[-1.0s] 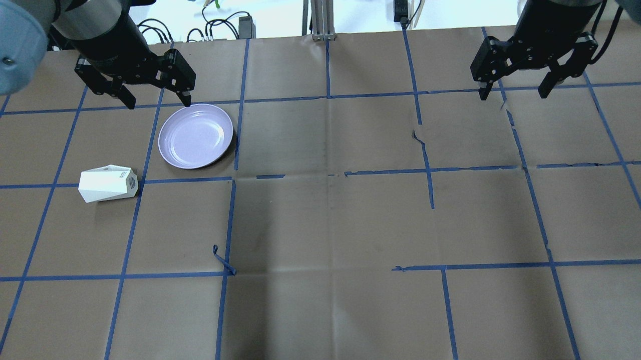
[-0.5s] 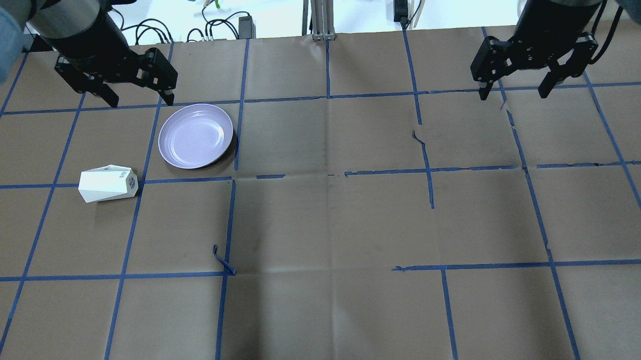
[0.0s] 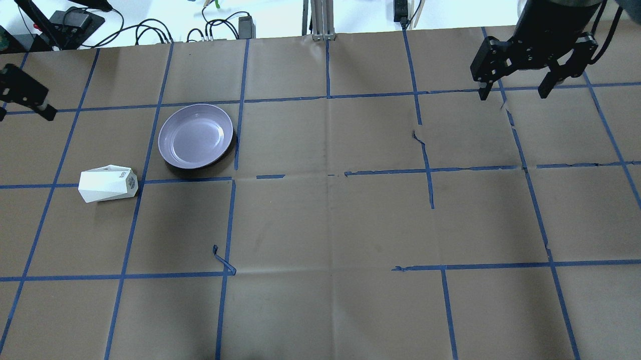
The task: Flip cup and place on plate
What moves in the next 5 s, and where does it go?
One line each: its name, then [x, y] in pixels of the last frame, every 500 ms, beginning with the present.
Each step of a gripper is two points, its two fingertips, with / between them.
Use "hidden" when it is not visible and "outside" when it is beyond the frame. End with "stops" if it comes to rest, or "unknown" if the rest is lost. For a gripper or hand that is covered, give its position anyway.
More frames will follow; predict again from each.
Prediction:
white faceted cup: [107, 184] [107, 184] [107, 184] [107, 184] [107, 184] [107, 182] [105, 168] [104, 153] [114, 138] [147, 127] [172, 126]
robot's left gripper: [6, 117]/[53, 116] outside outside/[12, 170] [41, 176]/[51, 170] [74, 183]/[75, 173] [90, 186]/[88, 178] [94, 179]/[94, 178] [90, 156]/[90, 156] [111, 132]/[111, 131] [156, 118]/[157, 118] [185, 124]/[187, 124]

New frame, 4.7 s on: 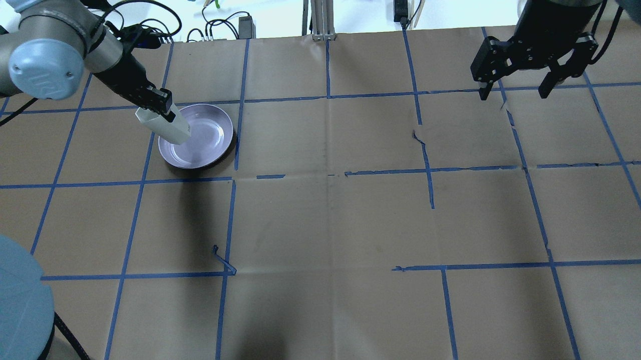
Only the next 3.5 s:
white faceted cup: [164, 123] [178, 128] [182, 130] stops
robot's left gripper: [170, 119]/[171, 119] [190, 127]/[192, 128] [191, 132]/[200, 136] [170, 113]/[200, 122] [164, 86]/[205, 91] [164, 92]/[212, 95] [152, 122]/[202, 125] [149, 120]/[199, 122]

